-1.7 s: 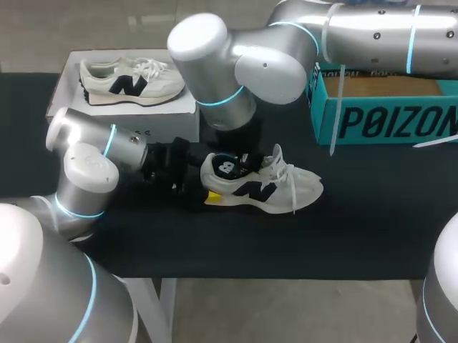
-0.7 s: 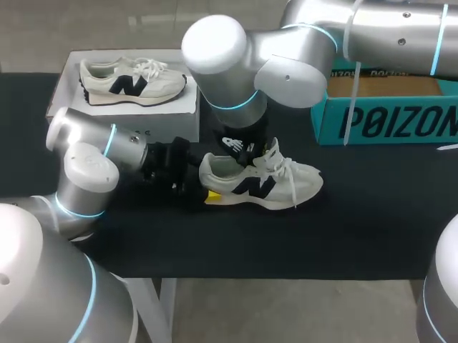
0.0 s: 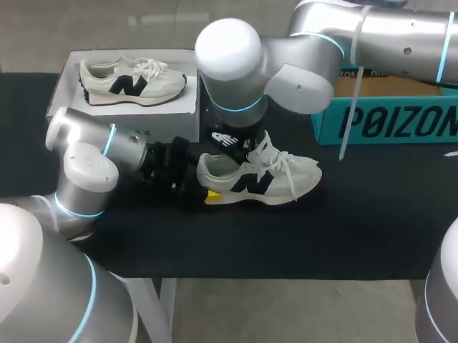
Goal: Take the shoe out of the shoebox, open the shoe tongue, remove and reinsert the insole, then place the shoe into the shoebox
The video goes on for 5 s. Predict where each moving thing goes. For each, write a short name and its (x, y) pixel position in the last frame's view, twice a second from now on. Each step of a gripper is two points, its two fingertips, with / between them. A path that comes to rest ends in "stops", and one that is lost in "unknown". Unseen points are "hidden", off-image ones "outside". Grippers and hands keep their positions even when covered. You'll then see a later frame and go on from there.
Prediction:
black insole: (255, 161) (252, 158) (249, 155) (248, 149) (244, 129) (243, 111) (245, 101) (247, 94) (256, 82) (268, 67) (260, 62)
right gripper: (244, 163)/(245, 158) (240, 159)/(242, 154) (237, 155)/(239, 150) (236, 147)/(238, 143) (235, 124)/(238, 120) (237, 104)/(239, 100) (240, 94)/(243, 90) (244, 86)/(247, 82) (257, 73)/(260, 70) (276, 56)/(278, 54) (271, 53)/(273, 50)

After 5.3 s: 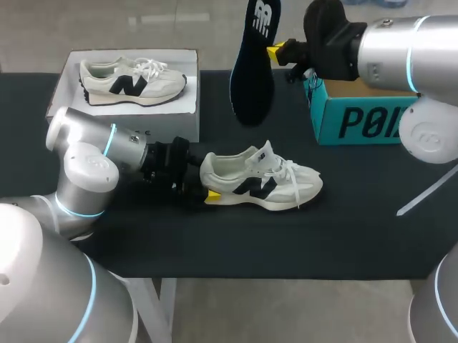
black insole: (255, 59) (258, 69) (268, 77) (276, 84) (284, 89) (293, 87) (302, 84) stops
left gripper: (221, 195)/(222, 172) (221, 195)/(222, 172) (221, 195)/(222, 172) (221, 195)/(222, 172) (221, 195)/(222, 172) (221, 195)/(222, 172) (221, 195)/(222, 172) (221, 195)/(222, 172) (221, 196)/(222, 171) (222, 194)/(224, 166) (217, 182)/(220, 152)
right gripper: (268, 51)/(270, 49) (271, 61)/(273, 58) (282, 70)/(284, 66) (290, 76)/(291, 72) (297, 79)/(298, 76) (307, 76)/(307, 73) (316, 73)/(316, 70) (318, 70)/(318, 67) stops

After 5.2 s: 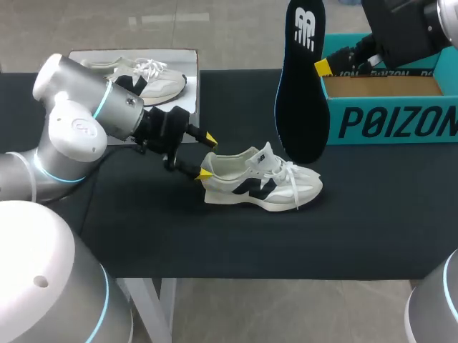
white sneaker: (260, 182) (260, 182) (260, 182) (260, 182) (260, 182) (260, 182) (262, 179) (265, 174) (267, 172) (266, 161) (266, 156)
left gripper: (213, 175)/(218, 144) (217, 167)/(221, 138) (223, 162)/(226, 132) (228, 162)/(232, 134) (233, 165)/(236, 143) (237, 169)/(240, 152) (244, 164)/(246, 152) (251, 154)/(254, 148) (255, 151)/(258, 146) (253, 138)/(255, 134) (259, 132)/(263, 128)

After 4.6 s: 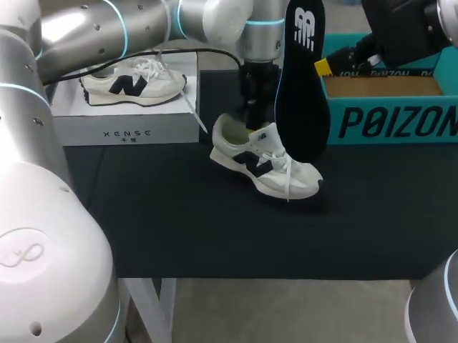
left gripper: (252, 135)/(255, 131) (260, 131)/(265, 128) (268, 133)/(272, 131) (276, 136)/(280, 134) (273, 141)/(281, 140) (267, 138)/(290, 134) (262, 126)/(300, 117) (263, 113)/(302, 100) (263, 108)/(303, 91) (264, 95)/(303, 72) (265, 79)/(298, 54)

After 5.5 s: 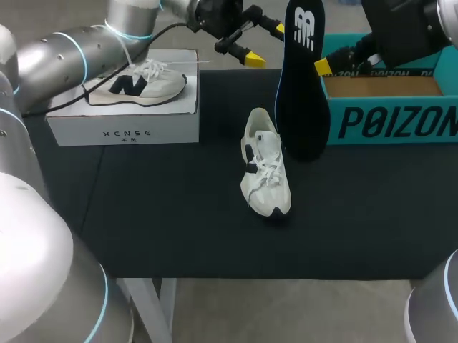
black insole: (303, 81) (303, 81) (303, 81) (303, 81) (303, 81) (303, 81) (303, 81) (303, 81) (308, 71) (315, 56) (318, 43)
left gripper: (266, 64)/(292, 36) (260, 49)/(281, 29) (253, 41)/(276, 17) (250, 41)/(271, 18) (250, 41)/(270, 18) (252, 37)/(272, 11) (247, 36)/(250, 0) (248, 50)/(244, 0) (243, 53)/(241, 0) (241, 53)/(239, 0) (245, 55)/(242, 1)
right gripper: (316, 69)/(316, 66) (316, 69)/(316, 66) (316, 69)/(316, 66) (316, 69)/(316, 66) (316, 69)/(316, 66) (316, 69)/(316, 66) (316, 69)/(316, 66) (316, 69)/(316, 66) (324, 60)/(324, 58) (332, 45)/(333, 45) (337, 30)/(337, 33)

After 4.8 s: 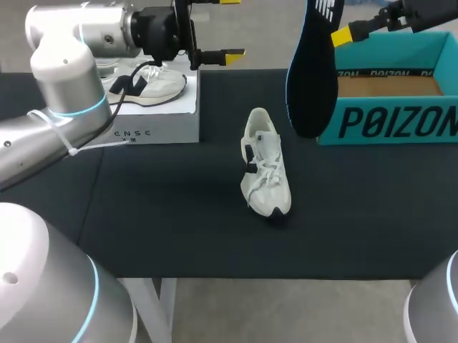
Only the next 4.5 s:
black insole: (316, 51) (321, 29) (311, 19) (302, 9) (294, 1) (291, 1) (287, 1) (288, 2) (267, 3) (256, 13)
right gripper: (333, 40)/(333, 41) (342, 16)/(343, 21) outside outside outside outside outside outside outside (266, 9)/(270, 15)

